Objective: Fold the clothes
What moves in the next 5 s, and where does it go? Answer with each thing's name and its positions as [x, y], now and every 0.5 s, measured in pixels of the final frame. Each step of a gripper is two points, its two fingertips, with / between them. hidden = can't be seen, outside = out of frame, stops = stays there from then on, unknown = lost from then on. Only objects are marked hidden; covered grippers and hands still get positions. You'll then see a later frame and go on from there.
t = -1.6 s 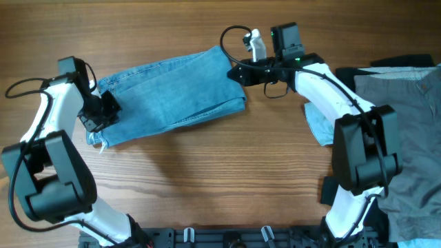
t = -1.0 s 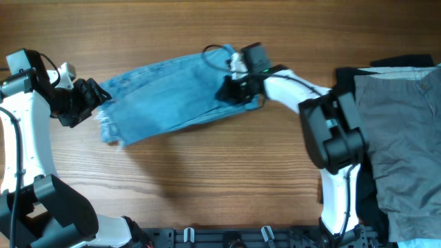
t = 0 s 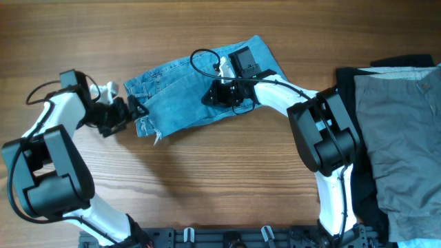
blue denim shorts: [203, 89] [202, 92] [201, 94] [203, 97] [215, 100] [218, 100] [219, 99] [218, 95] [218, 93] [218, 97] [222, 102]
robot's left gripper: [127, 126]/[148, 112] [150, 111]/[155, 107] [99, 103]/[100, 102] [161, 74]/[163, 74] [197, 74]/[199, 74] [204, 82]/[205, 82] [223, 79]/[254, 82] [185, 71]/[188, 71] [187, 100]/[196, 98] [182, 98]/[196, 95] [182, 98]/[203, 90]
robot's right gripper: [202, 102]/[204, 102] [202, 102]/[204, 102] [209, 86]/[211, 86] [221, 106]/[222, 106] [259, 75]/[260, 75] [256, 105]/[258, 106] [255, 105]/[257, 106] [256, 65]/[256, 65] [236, 117]/[236, 117] [234, 121]/[235, 121] [227, 87]/[251, 78]

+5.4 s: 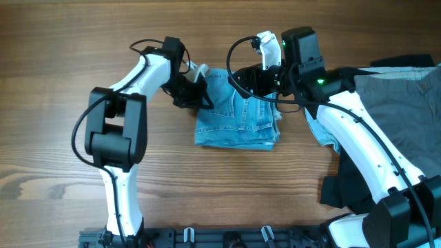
blue denim shorts: [237, 111] [126, 85] [89, 77] stops
robot's left gripper: [211, 106]/[212, 106] [75, 78]/[76, 77] [72, 123]/[78, 93] [63, 86]/[100, 75] [90, 139]/[142, 159] [91, 146]/[142, 165] [91, 147]/[142, 165] [91, 146]/[142, 164] [91, 146]/[142, 164] [88, 147]/[141, 167] [117, 132]/[159, 147]
robot's right gripper: [230, 80]/[252, 72] [231, 84]/[253, 78] [232, 85]/[254, 78] [239, 62]/[270, 51] [321, 124]/[363, 109] [323, 140]/[365, 128] [316, 133]/[361, 122] [289, 140]/[323, 128] stops

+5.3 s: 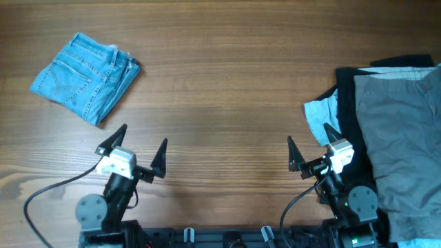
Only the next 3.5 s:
robot's left gripper: [126, 126]/[164, 139] [135, 129]/[170, 140] stops

